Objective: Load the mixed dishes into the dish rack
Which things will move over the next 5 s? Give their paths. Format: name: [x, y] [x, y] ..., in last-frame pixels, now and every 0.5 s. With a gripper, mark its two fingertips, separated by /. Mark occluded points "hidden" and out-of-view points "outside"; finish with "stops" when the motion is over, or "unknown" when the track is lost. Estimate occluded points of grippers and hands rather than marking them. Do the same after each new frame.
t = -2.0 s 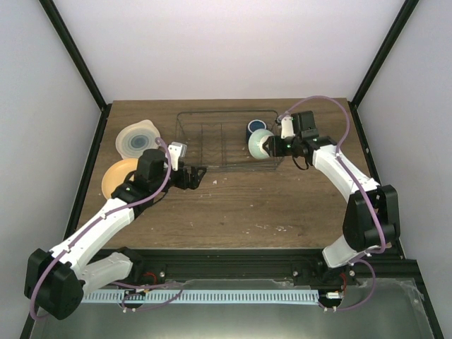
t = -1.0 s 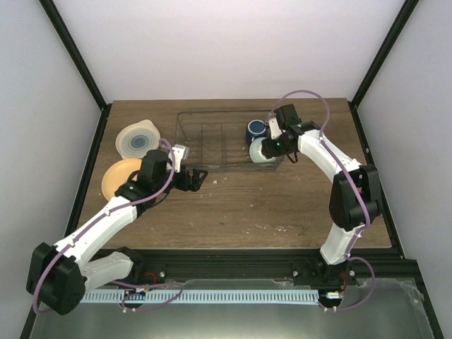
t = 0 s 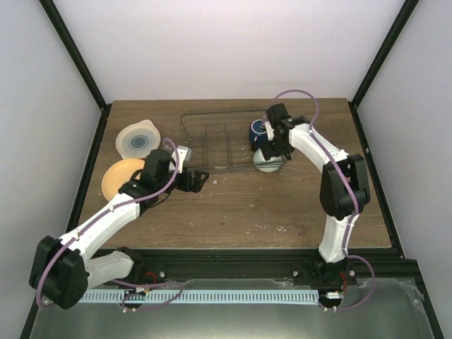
orange plate: [129, 182] [129, 182] [129, 182] [129, 182] [129, 182] [129, 182] [129, 182] [129, 182] [130, 180] [132, 172] [130, 162]
robot's left gripper: [187, 169]/[208, 175] [179, 163]/[203, 167] [145, 137]/[174, 135] [97, 137]/[123, 128] [97, 164]/[122, 155] [106, 178]/[128, 170] [94, 185]/[114, 174] [101, 191]/[111, 184] [106, 189]/[106, 189] [106, 183]/[106, 183] [115, 178]/[115, 178]
robot's right gripper: [265, 156]/[280, 151] [264, 148]/[284, 142] [269, 130]/[296, 125] [268, 152]/[294, 146] [263, 165]/[283, 160] [258, 167]/[276, 162] [257, 170]/[275, 165] [256, 171]/[274, 166] stops

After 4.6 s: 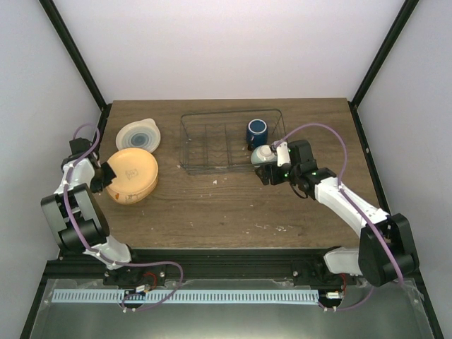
orange plate: [131, 171] [130, 160] [132, 149] [159, 143] [190, 156] [197, 159] [200, 160] [203, 150] [207, 129] [217, 127] [216, 118]
robot's left gripper: [106, 183]/[106, 183] [115, 178]/[115, 178] [106, 168]/[106, 168] [129, 155]/[129, 155] [161, 160]/[161, 160] [168, 161]/[168, 161] [168, 161]/[169, 160] [162, 161]/[171, 160] [144, 153]/[169, 152] [146, 157]/[171, 156] [149, 157]/[173, 156]
robot's right gripper: [256, 172]/[274, 167] [254, 173]/[272, 168] [248, 173]/[264, 168] [228, 168]/[240, 158] [213, 157]/[223, 147] [207, 156]/[213, 149] [210, 152]/[212, 150] [211, 145]/[213, 144] [215, 117]/[217, 114] [219, 104]/[220, 101] [221, 96]/[222, 95]

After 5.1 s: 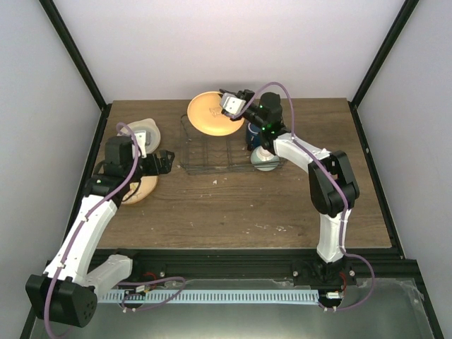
orange plate: [215, 114] [215, 115] [215, 118] [218, 126] [219, 130] stops
robot's left gripper: [150, 156]/[174, 155] [151, 156]/[175, 154] [152, 156]/[175, 154] [152, 157]/[176, 155] [153, 157]/[176, 155] [150, 157]/[174, 154] [119, 153]/[144, 143] [92, 190]/[113, 172] [95, 201]/[110, 180] [103, 206]/[116, 185] [113, 193]/[119, 179]
robot's right gripper: [221, 92]/[221, 91] [218, 94]/[219, 93] [218, 104]/[218, 103] [220, 113]/[220, 112] [220, 126]/[223, 117] [221, 124]/[230, 107] [231, 107]/[249, 90] [230, 151]/[246, 141] [234, 160]/[250, 150] stops

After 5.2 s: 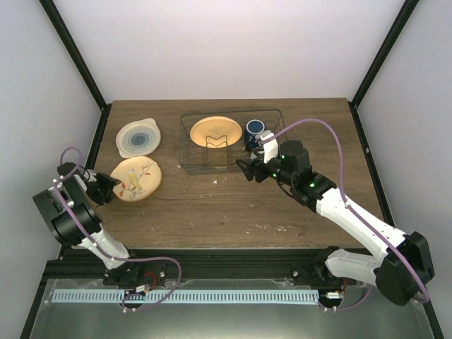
bird-patterned plate: [136, 179] [143, 172] [146, 182] [137, 171] [147, 162] [169, 167] [180, 170] [181, 165] [180, 168] [188, 166] [195, 164]
robot's left gripper: [116, 191]/[120, 182] [125, 185]/[126, 184] [129, 194]/[129, 194] [121, 187]/[121, 187] [127, 175]/[127, 175] [144, 175]/[144, 175] [158, 176]/[158, 176] [157, 172]/[158, 172] [157, 173]/[162, 169] [157, 175]/[167, 169] [154, 180]/[167, 174]
robot's right gripper: [236, 161]/[253, 151] [236, 161]/[253, 151] [231, 170]/[246, 159] [225, 175]/[239, 165] [212, 177]/[224, 167] [202, 168]/[212, 159] [191, 167]/[202, 159] [192, 166]/[195, 163] [194, 165]/[196, 163] [195, 165]/[197, 163] [207, 161]/[209, 159]

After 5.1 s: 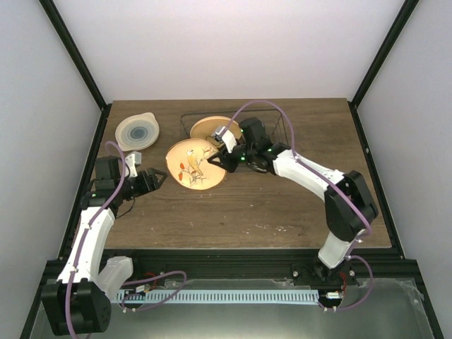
bird-patterned plate: [196, 164] [206, 155] [215, 152] [216, 143] [215, 142] stops
robot's left gripper: [154, 180]/[167, 175] [155, 182]/[168, 176] [156, 181]/[168, 176] [157, 181]/[169, 176] [157, 181]/[169, 176] [157, 181]/[169, 176] [158, 181]/[170, 176] [158, 181]/[170, 176] [159, 182]/[170, 176] [157, 182]/[169, 176] [133, 145]/[146, 136]
robot's right gripper: [209, 160]/[211, 158] [222, 153]/[224, 148] [230, 149]/[231, 145] [230, 140]/[231, 136] [227, 139]/[228, 135] [226, 137]/[227, 133] [226, 132]/[226, 128] [226, 136]/[226, 132] [222, 130]/[224, 118] [230, 126]/[234, 111] [234, 142]/[243, 130]

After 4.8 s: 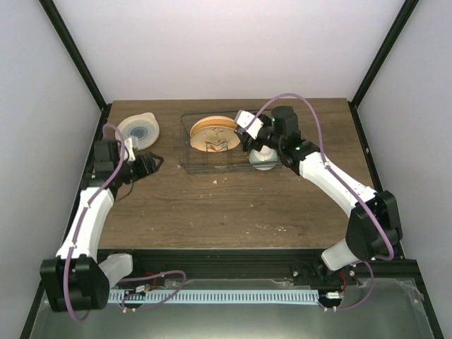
cream dish with blue rings: [137, 131] [137, 131] [137, 131] [137, 131] [139, 131] [140, 130] [145, 138] [143, 162] [143, 162] [144, 159] [162, 169]
robot's left gripper: [149, 166]/[163, 159] [108, 144]/[120, 132] [104, 143]/[116, 133] [106, 145]/[117, 135] [114, 144]/[123, 137] [119, 140]/[119, 140] [125, 149]/[125, 148] [124, 169]/[124, 168] [123, 176]/[123, 175] [122, 173]/[122, 172] [136, 174]/[136, 174]
robot's right gripper: [236, 132]/[243, 118] [234, 153]/[244, 143] [237, 155]/[247, 146] [238, 158]/[247, 150] [238, 158]/[247, 151] [239, 162]/[247, 155] [237, 167]/[244, 161] [233, 171]/[240, 165] [225, 177]/[231, 171] [210, 179]/[220, 169] [200, 180]/[207, 171]

